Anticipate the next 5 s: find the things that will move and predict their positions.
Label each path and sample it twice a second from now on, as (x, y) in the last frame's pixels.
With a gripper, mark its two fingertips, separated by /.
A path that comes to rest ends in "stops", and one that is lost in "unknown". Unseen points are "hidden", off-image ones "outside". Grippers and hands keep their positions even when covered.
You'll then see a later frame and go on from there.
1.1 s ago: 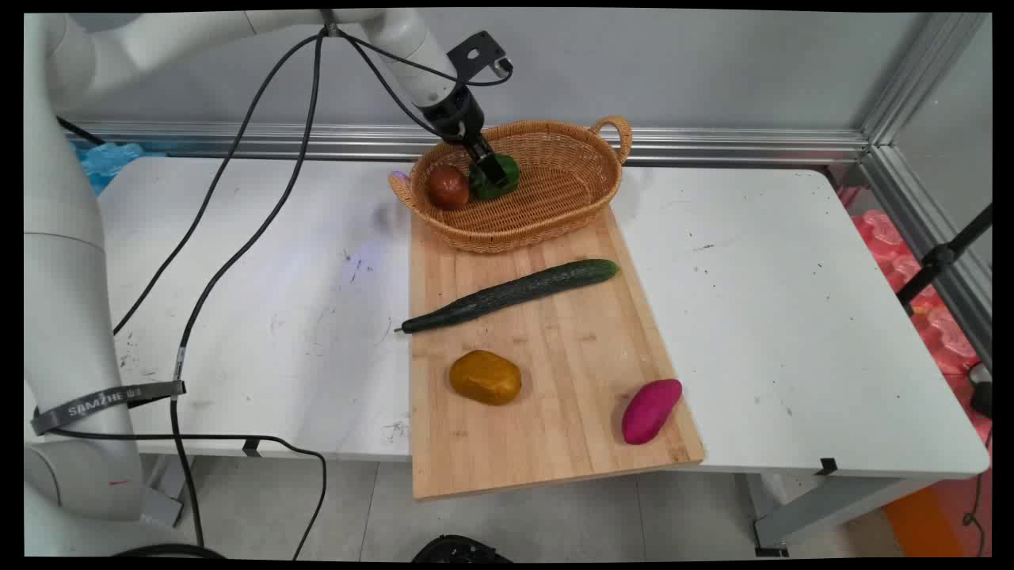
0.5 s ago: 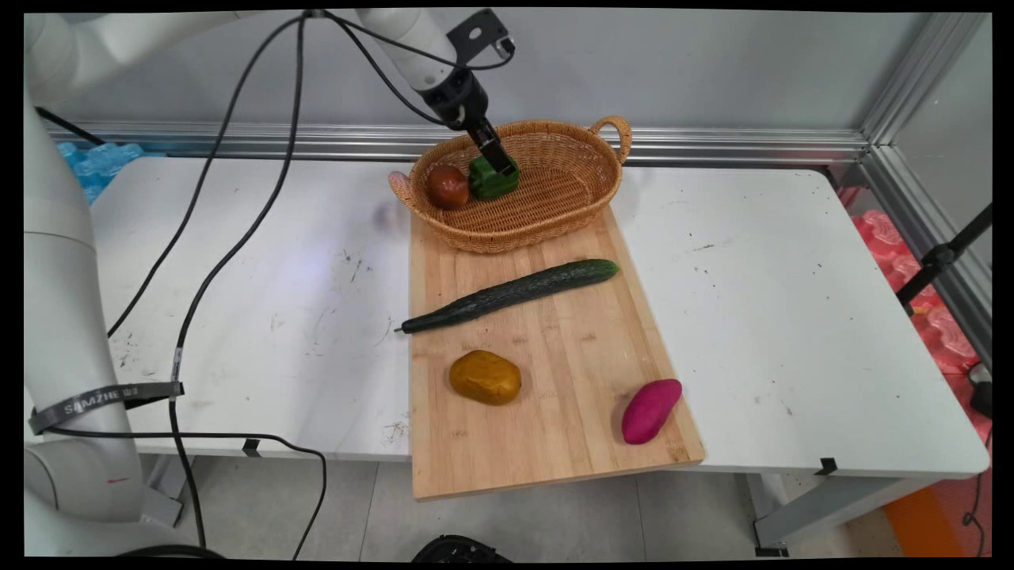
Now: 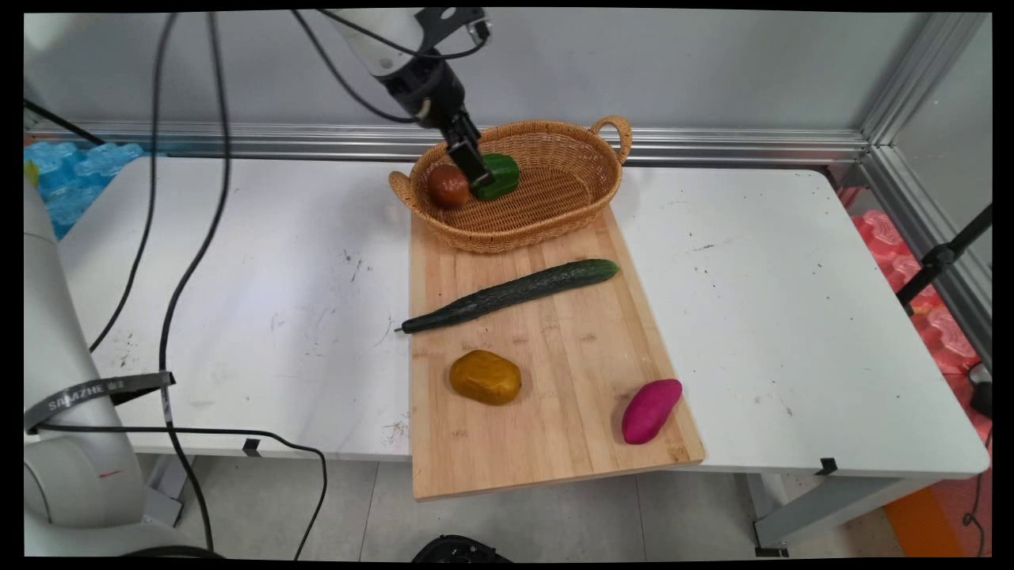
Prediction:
yellow-brown potato: (485, 377) (485, 377) (485, 377) (485, 377) (486, 372) (490, 360) (494, 348) (496, 254) (496, 152) (515, 109) (534, 116)
black two-finger gripper: (483, 185)/(477, 139) (445, 239)/(455, 186) (426, 296)/(448, 236) (439, 348)/(464, 286) (459, 376)/(480, 318) (474, 374)/(489, 322) (488, 372)/(497, 326) (492, 278)/(496, 234) (499, 173)/(491, 138) (520, 126)/(509, 99) (539, 131)/(528, 106)

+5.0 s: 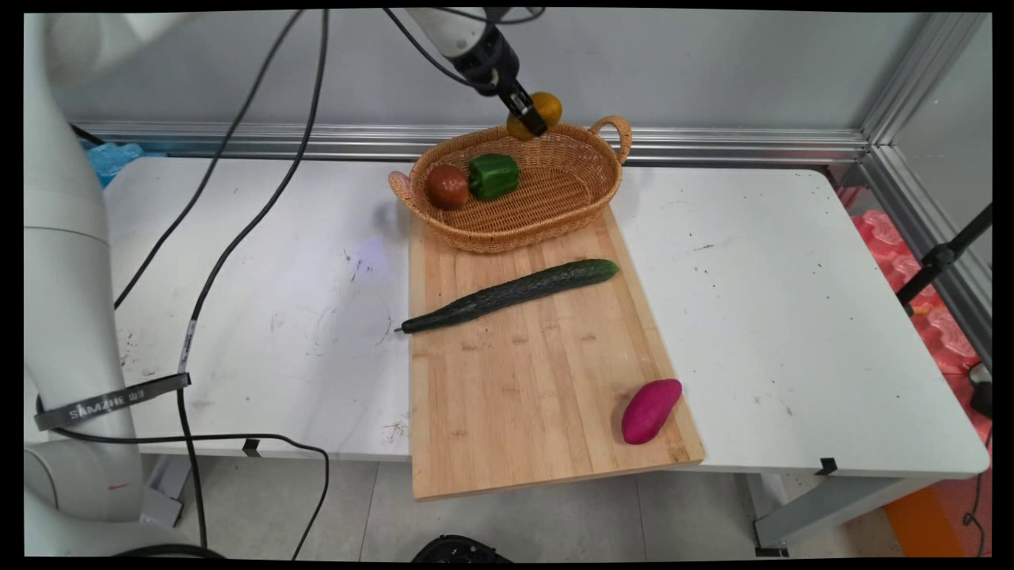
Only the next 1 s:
yellow-brown potato: (534, 116) (540, 139) (544, 150)
black two-finger gripper: (539, 131)/(528, 106) (545, 155)/(534, 130) (548, 167)/(537, 140)

